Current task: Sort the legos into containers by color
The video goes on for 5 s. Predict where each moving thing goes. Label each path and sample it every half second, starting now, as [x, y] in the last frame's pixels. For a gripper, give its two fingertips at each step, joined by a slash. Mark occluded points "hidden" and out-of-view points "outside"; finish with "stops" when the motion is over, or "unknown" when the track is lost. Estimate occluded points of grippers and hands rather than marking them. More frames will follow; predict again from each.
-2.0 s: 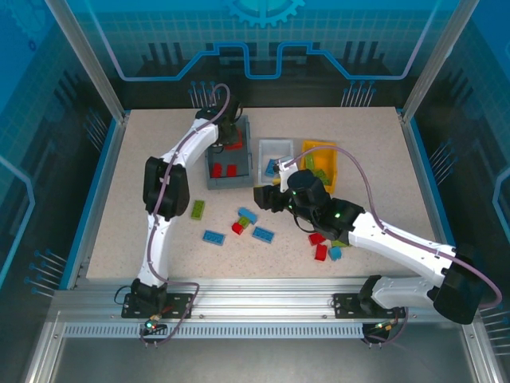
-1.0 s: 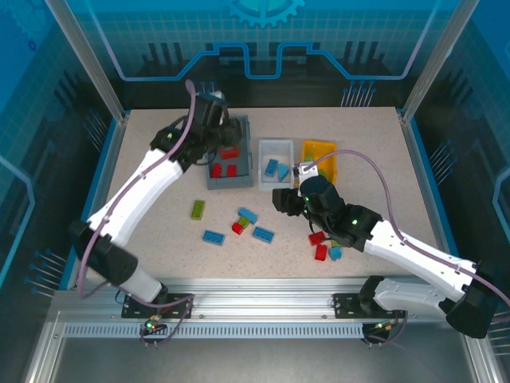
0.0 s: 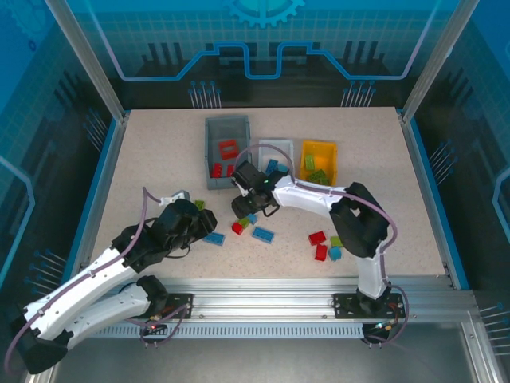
blue rectangular lego: [247, 215] [247, 215] [247, 215] [247, 215] hidden hidden hidden [277, 156] stops
robot's left gripper: [200, 224]/[212, 218] [201, 224]/[212, 218] [201, 224]/[213, 218] [201, 224]/[213, 218] [206, 223]/[218, 218] [233, 214]/[246, 212] [258, 198]/[272, 199] [242, 201]/[258, 201] [222, 224]/[240, 223] [224, 226]/[241, 234] [232, 227]/[241, 233]
robot's right gripper: [240, 210]/[253, 203] [238, 208]/[246, 203] [239, 209]/[251, 203] [239, 212]/[248, 207] [248, 203]/[253, 200] [277, 161]/[283, 161] [268, 151]/[276, 153] [274, 150]/[285, 153] [260, 208]/[273, 202] [266, 232]/[281, 225] [267, 235]/[282, 228]

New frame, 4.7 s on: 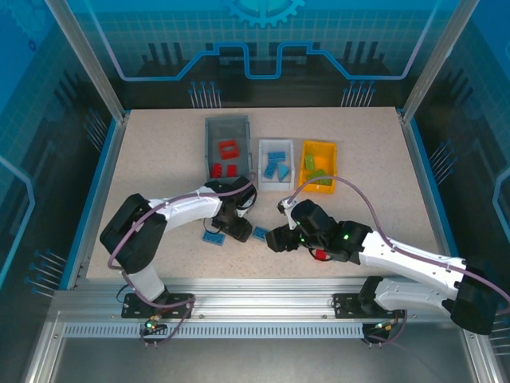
long green lego: hidden hidden hidden [341, 241] [341, 241] [341, 241] [341, 241] [340, 239] [330, 199] [321, 160] [322, 161]
robot's left gripper: [227, 228]/[242, 237] [233, 227]/[241, 231] [228, 194]/[236, 196] [225, 157]/[233, 156] [224, 155]/[237, 151] [244, 162]/[259, 161] [284, 223]/[297, 232] [283, 220]/[296, 228] [277, 208]/[292, 215] [279, 190]/[295, 196] [257, 202]/[275, 204]
robot's right gripper: [268, 235]/[283, 228] [268, 235]/[283, 228] [276, 207]/[291, 203] [267, 190]/[282, 187] [272, 180]/[290, 178] [334, 200]/[353, 215] [343, 225]/[353, 245] [342, 234]/[345, 242] [330, 170]/[336, 176] [315, 149]/[322, 151] [312, 152]/[328, 156]

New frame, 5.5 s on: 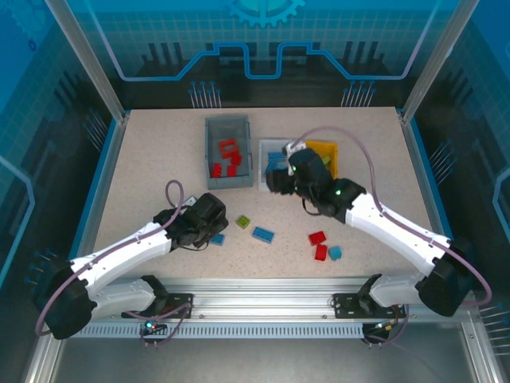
blue rectangular lego: [214, 237] [214, 236] [215, 235] [215, 235] [216, 234] [217, 232] hidden hidden hidden [272, 162] [272, 162]
robot's left gripper: [205, 233]/[220, 222] [210, 240]/[220, 224] [212, 239]/[220, 224] [207, 231]/[217, 214] [212, 241]/[222, 222] [215, 239]/[220, 228] [242, 185]/[247, 181] [273, 158]/[279, 157] [268, 157]/[280, 157] [267, 154]/[283, 153] [227, 214]/[243, 213]
robot's right gripper: [272, 173]/[291, 169] [253, 215]/[269, 205] [252, 215]/[268, 205] [252, 214]/[268, 205] [251, 214]/[267, 203] [254, 216]/[271, 206] [280, 190]/[298, 185] [299, 162]/[318, 164] [301, 161]/[320, 164] [310, 185]/[330, 190] [282, 216]/[303, 214]

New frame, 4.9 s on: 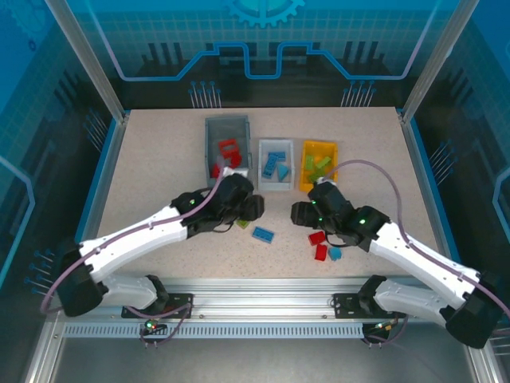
long green lego: hidden [198, 210] hidden [198, 210] hidden hidden hidden [317, 160] stops
robot's left gripper: [244, 203]/[259, 203] [175, 218]/[189, 210] [158, 217]/[172, 209] [155, 218]/[170, 210] [155, 219]/[170, 210] [157, 217]/[173, 210] [236, 193]/[253, 192] [286, 202]/[302, 207] [302, 208]/[320, 216] [306, 226]/[326, 235] [301, 235]/[327, 234]
robot's right gripper: [297, 210]/[317, 212] [229, 224]/[247, 210] [196, 216]/[218, 209] [187, 213]/[208, 208] [197, 211]/[208, 209] [203, 214]/[211, 211] [285, 168]/[293, 169] [315, 154]/[322, 156] [309, 154]/[324, 158] [335, 157]/[355, 163] [357, 187]/[380, 193]

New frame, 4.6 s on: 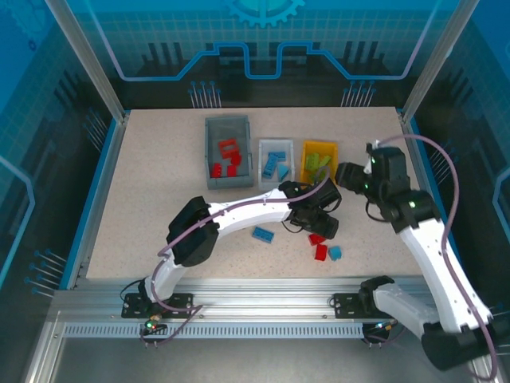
red lego brick: [317, 238] [317, 238] [317, 238] [313, 237] hidden hidden hidden [243, 156] stops
robot's left gripper: [306, 224]/[328, 233] [303, 236]/[328, 234] [304, 243]/[327, 237] [309, 242]/[322, 238] [267, 201]/[279, 196] [221, 166]/[232, 161] [227, 167]/[242, 157] [220, 164]/[236, 152] [224, 190]/[240, 186] [191, 210]/[205, 208] [193, 212]/[207, 209]
robot's right gripper: [342, 169]/[363, 175] [359, 188]/[381, 194] [367, 192]/[389, 197] [366, 193]/[387, 198] [330, 196]/[348, 194] [268, 208]/[286, 198] [267, 203]/[286, 194] [271, 205]/[291, 197] [258, 225]/[276, 214] [237, 227]/[251, 216] [242, 223]/[248, 218]

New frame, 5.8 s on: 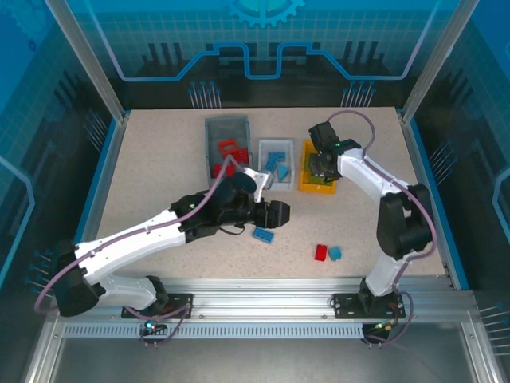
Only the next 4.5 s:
red lego brick: [320, 252] [320, 252] [320, 252] [320, 252] hidden hidden hidden hidden [224, 163] hidden
robot's left gripper: [272, 208]/[289, 212] [291, 220]/[309, 230] [304, 254]/[322, 268] [311, 255]/[329, 269] [311, 250]/[325, 260] [312, 247]/[320, 253] [259, 191]/[268, 193] [223, 162]/[232, 162] [217, 160]/[233, 160] [249, 166]/[268, 168]
robot's right gripper: [318, 169]/[327, 170] [314, 167]/[329, 169] [336, 158]/[356, 163] [351, 180]/[372, 186] [350, 183]/[371, 190] [347, 186]/[367, 192] [295, 198]/[313, 193] [265, 202]/[282, 194] [266, 201]/[285, 194] [326, 222]/[347, 231]

